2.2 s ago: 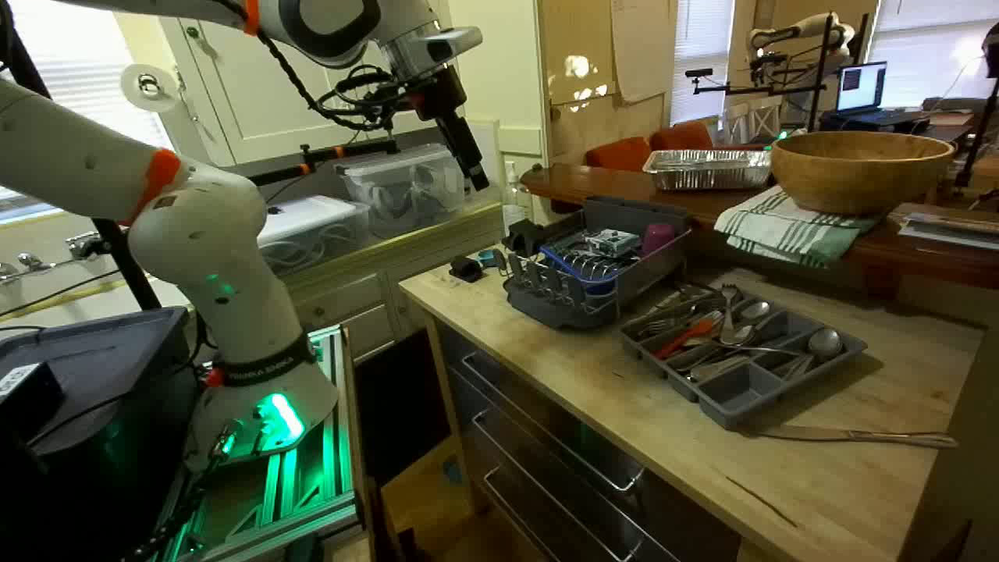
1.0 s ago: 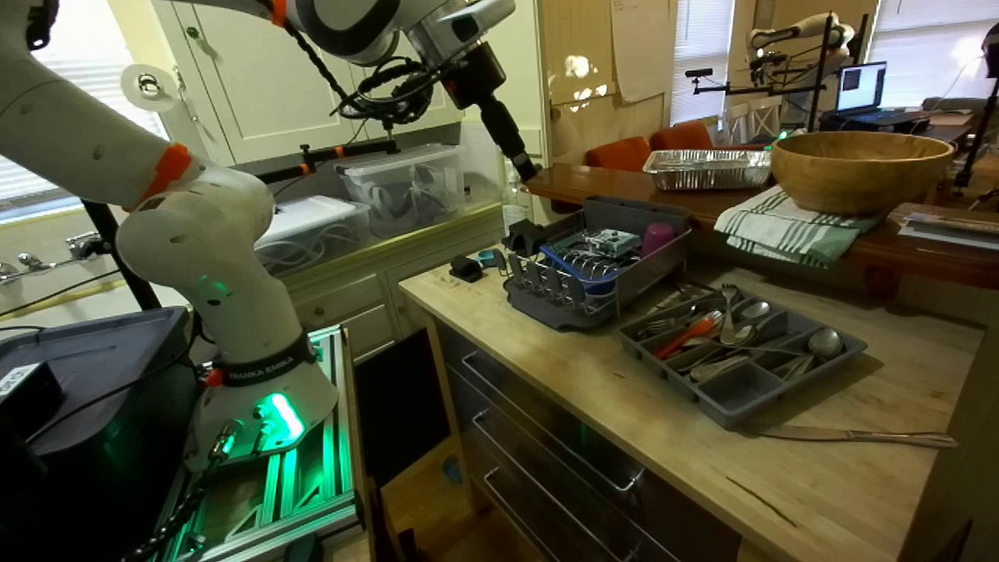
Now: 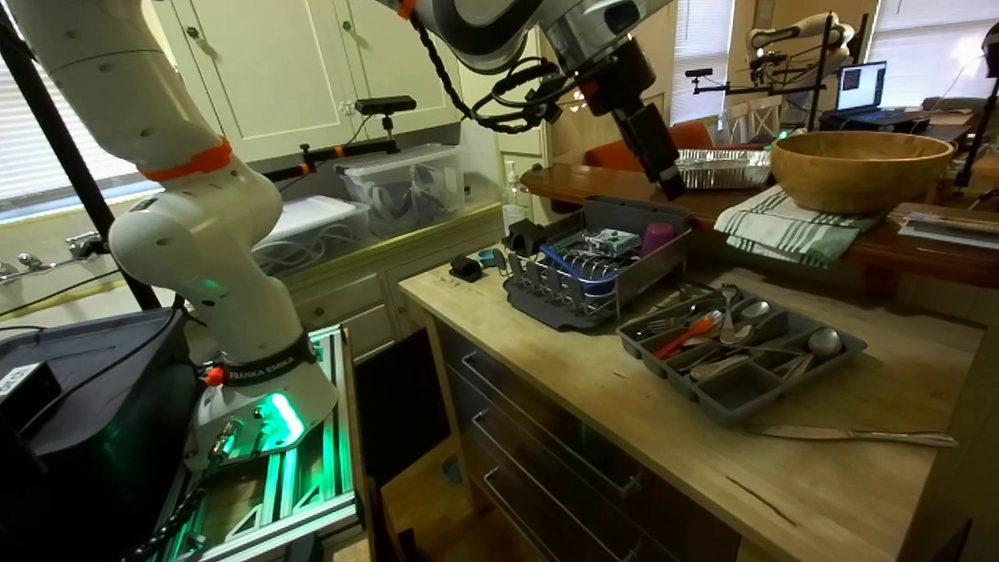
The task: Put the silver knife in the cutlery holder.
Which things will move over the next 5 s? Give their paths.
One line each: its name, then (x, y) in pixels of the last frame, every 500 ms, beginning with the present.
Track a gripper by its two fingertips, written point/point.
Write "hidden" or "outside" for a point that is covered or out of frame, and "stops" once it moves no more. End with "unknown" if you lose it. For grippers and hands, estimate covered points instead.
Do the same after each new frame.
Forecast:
gripper: (679, 195)/(659, 182) (679, 195)/(659, 181) (762, 206)/(726, 191) (810, 274)/(765, 251) (816, 280)/(772, 256) (812, 326)/(794, 295) (829, 392)/(813, 356) (839, 401)/(823, 364) (849, 415)/(847, 377) (857, 424)/(856, 385) (880, 433)/(866, 391)

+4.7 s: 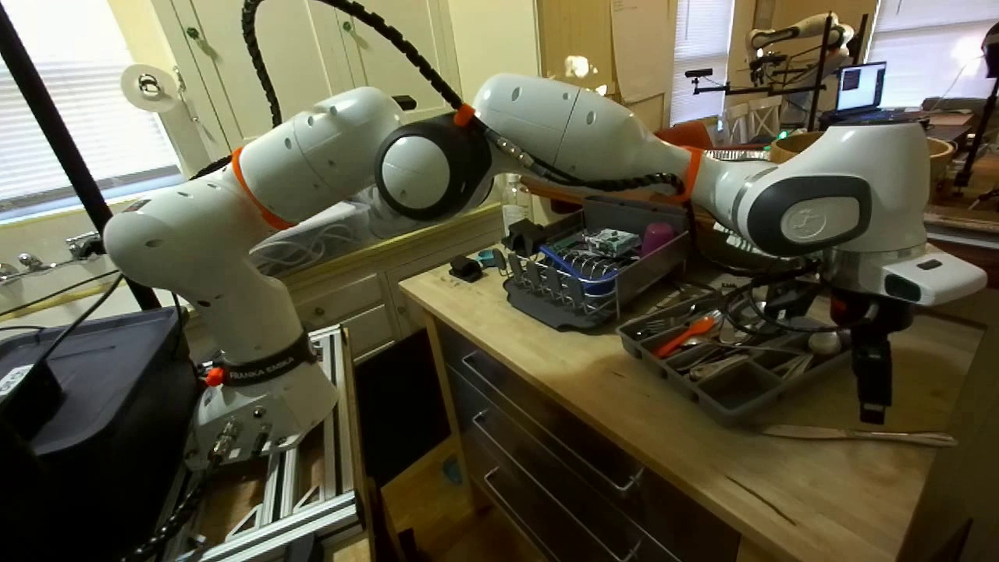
silver knife: (859, 436) (859, 436) (859, 436) (859, 436) (859, 436) (859, 436) (859, 436) (863, 434) (872, 430) (886, 426) (880, 408)
gripper: (874, 423)/(867, 383) (878, 435)/(865, 392) (863, 436)/(850, 396) (867, 448)/(852, 407) (871, 453)/(857, 411) (870, 452)/(856, 410) (863, 457)/(850, 416) (862, 439)/(856, 422) (869, 448)/(865, 440) (901, 437)/(894, 430) (911, 424)/(900, 417)

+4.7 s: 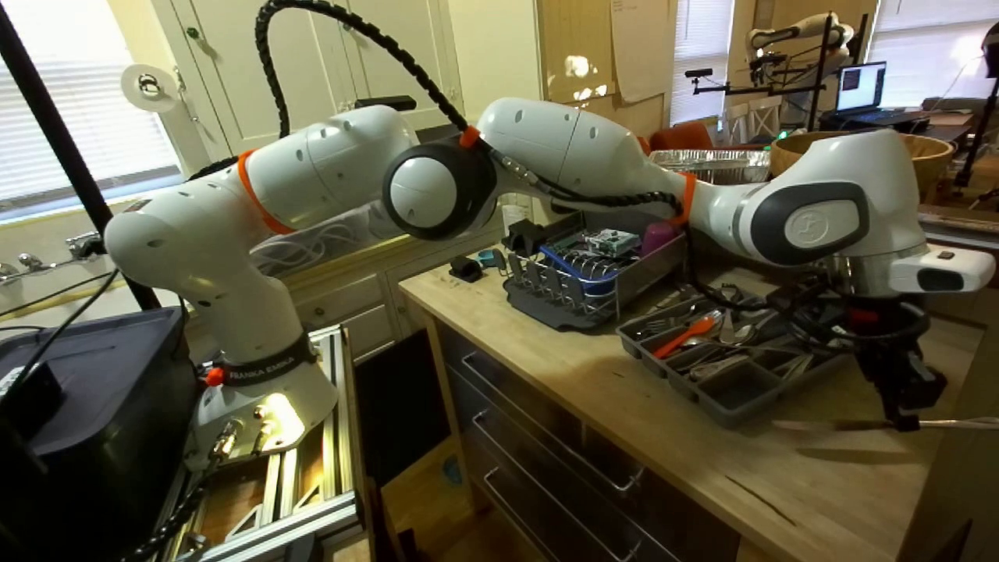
silver knife: (893, 425) (868, 393) (844, 361) (818, 335) (784, 334) (751, 333) (730, 327) (712, 319) (716, 333) (732, 362) (727, 365)
gripper: (910, 432)/(901, 425) (917, 411)/(906, 405) (885, 373)/(874, 368) (831, 334)/(821, 331) (823, 328)/(813, 325) (776, 323)/(767, 322) (744, 337)/(735, 336) (725, 308)/(717, 308) (724, 328)/(716, 326) (745, 361)/(736, 358) (756, 363)/(722, 354)

